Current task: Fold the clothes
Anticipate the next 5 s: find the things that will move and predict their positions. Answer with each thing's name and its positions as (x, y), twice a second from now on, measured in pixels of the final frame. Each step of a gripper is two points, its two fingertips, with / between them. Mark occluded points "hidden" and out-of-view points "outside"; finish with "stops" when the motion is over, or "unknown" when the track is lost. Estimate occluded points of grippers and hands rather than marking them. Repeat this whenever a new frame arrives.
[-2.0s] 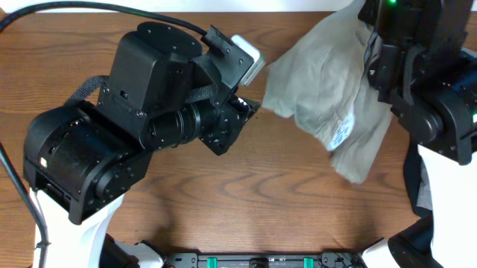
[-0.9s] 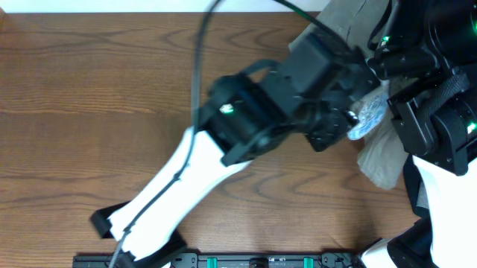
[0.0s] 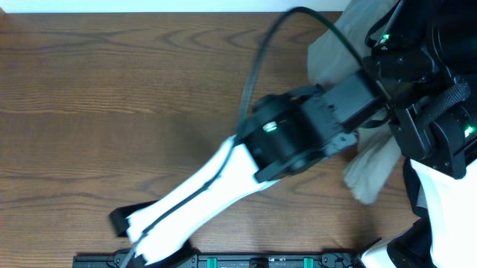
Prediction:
khaki shorts: (364, 91) (319, 103) (275, 94) (256, 127) (242, 149) (242, 112) (241, 119) stops
robot's left gripper: (330, 112)/(331, 113) (218, 70)/(220, 71) (138, 55)/(139, 55) (98, 94)/(100, 95) (115, 83)/(117, 83) outside (90, 40)/(135, 39) (61, 70)/(119, 65) (112, 103)/(156, 99) (184, 142)/(215, 144) (210, 161)/(236, 165)
robot's right gripper: outside outside (412, 5)/(412, 5) (421, 101)/(421, 101) (388, 93)/(388, 93) (331, 7)/(358, 6) (354, 53)/(383, 54) (369, 63)/(416, 61) (350, 116)/(384, 120) (310, 175)/(335, 176) (295, 206)/(318, 203)

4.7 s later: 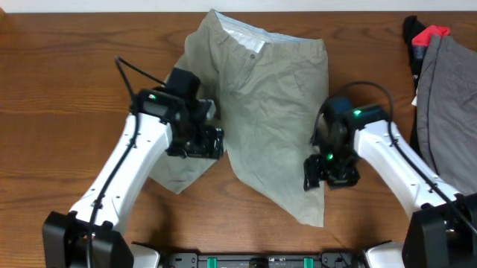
khaki shorts: (241, 119) (241, 119) (241, 119) (238, 115) (238, 113) (237, 111) (235, 110) (234, 109) (234, 109) (236, 115) (239, 125)
robot's left gripper: (196, 151)/(224, 154) (214, 163)/(240, 168) (220, 161)/(246, 167) (220, 162)/(246, 168) (220, 160)/(246, 166) (236, 163)/(261, 170) (250, 171)/(275, 182) (253, 172)/(280, 184) (257, 164)/(264, 166) (241, 182)/(246, 184) (224, 185)/(248, 194)
robot's right gripper: (306, 189)/(328, 189) (294, 211)/(317, 208) (301, 217)/(312, 216) (286, 190)/(286, 190) (324, 174)/(324, 174) (311, 162)/(311, 162) (290, 156)/(290, 156) (287, 152)/(287, 152) (287, 151)/(287, 151) (316, 179)/(317, 179) (324, 190)/(345, 190)

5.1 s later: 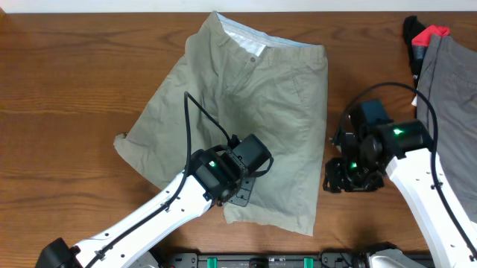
khaki shorts: (240, 127) (240, 127) (240, 127) (272, 124) (277, 124) (277, 124) (278, 131) (278, 134) stops
robot's left gripper: (225, 184)/(245, 192) (171, 153)/(182, 152) (161, 152)/(173, 149) (153, 151)/(177, 145) (163, 162)/(188, 157) (182, 179)/(200, 176) (196, 207)/(197, 207) (190, 205)/(203, 200) (191, 173)/(206, 168) stops
robot's right gripper: (325, 187)/(343, 186) (310, 170)/(313, 170) (303, 176)/(303, 176) (358, 147)/(358, 147) (334, 111)/(342, 113) (311, 116)/(318, 117) (313, 118)/(320, 119) (296, 116)/(307, 116) (251, 100)/(266, 98) (253, 99)/(265, 100) (248, 97)/(258, 98)

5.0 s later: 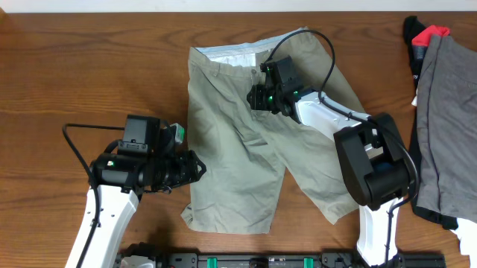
khaki shorts: (277, 135) (275, 129) (274, 123) (272, 118) (285, 115) (298, 113) (301, 112) (303, 112) (305, 113) (313, 121) (313, 121)
robot's left gripper: (191, 173)/(206, 169) (191, 173)/(206, 169) (190, 173)/(206, 168) (188, 169)/(207, 164) (188, 167)/(207, 162) (188, 167)/(207, 162) (182, 158)/(207, 153) (151, 117)/(179, 111) (134, 112)/(164, 105) (134, 112)/(163, 104) (183, 95)/(207, 94)
robot's right gripper: (248, 97)/(258, 98) (255, 93)/(255, 93) (260, 66)/(261, 66) (307, 90)/(314, 92) (305, 126)/(308, 127) (349, 105)/(356, 106) (329, 85)/(338, 89) (254, 158)/(267, 152) (266, 188)/(269, 186) (312, 198)/(312, 198) (278, 142)/(304, 140)

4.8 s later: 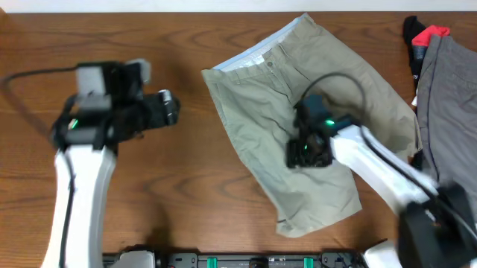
khaki shorts: (313, 121) (313, 121) (313, 121) (285, 127) (244, 134) (240, 134) (244, 131) (248, 128) (251, 127) (251, 127) (275, 121)
robot's left gripper: (156, 106)/(183, 102) (202, 89)/(224, 90) (217, 96)/(227, 96) (184, 113)/(185, 112) (134, 156)/(142, 153) (132, 107)/(134, 106) (175, 119)/(176, 119) (170, 120)/(182, 119) (173, 113)/(185, 113) (175, 120)/(186, 120) (168, 112)/(186, 113)
robot's right gripper: (284, 160)/(304, 160) (283, 148)/(306, 146) (284, 147)/(305, 146) (288, 150)/(311, 150) (299, 153)/(321, 157) (314, 117)/(317, 118) (313, 111)/(314, 112) (326, 72)/(335, 77) (317, 100)/(332, 106) (301, 176)/(312, 178) (349, 132)/(357, 136)

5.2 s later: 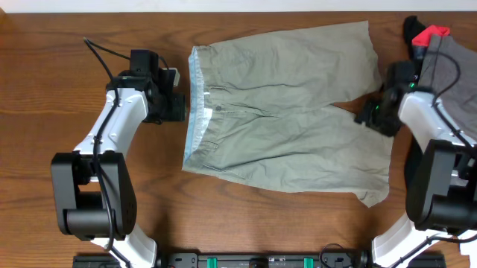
khaki shorts: (291, 117) (291, 117) (291, 117) (285, 116) (274, 114) (258, 114) (246, 114) stops
robot's left gripper: (171, 112)/(189, 112) (205, 89)/(220, 92) (213, 98)/(219, 98) (208, 90)/(209, 90) (191, 88)/(192, 88) (181, 91)/(181, 91) (152, 100)/(156, 100) (137, 86)/(152, 84) (149, 86)/(158, 84) (141, 65)/(142, 65) (139, 77)/(149, 75)
robot's right gripper: (357, 117)/(376, 125) (341, 113)/(360, 122) (327, 114)/(347, 121) (322, 114)/(342, 120) (327, 116)/(348, 122) (336, 133)/(357, 140) (341, 134)/(361, 141) stops

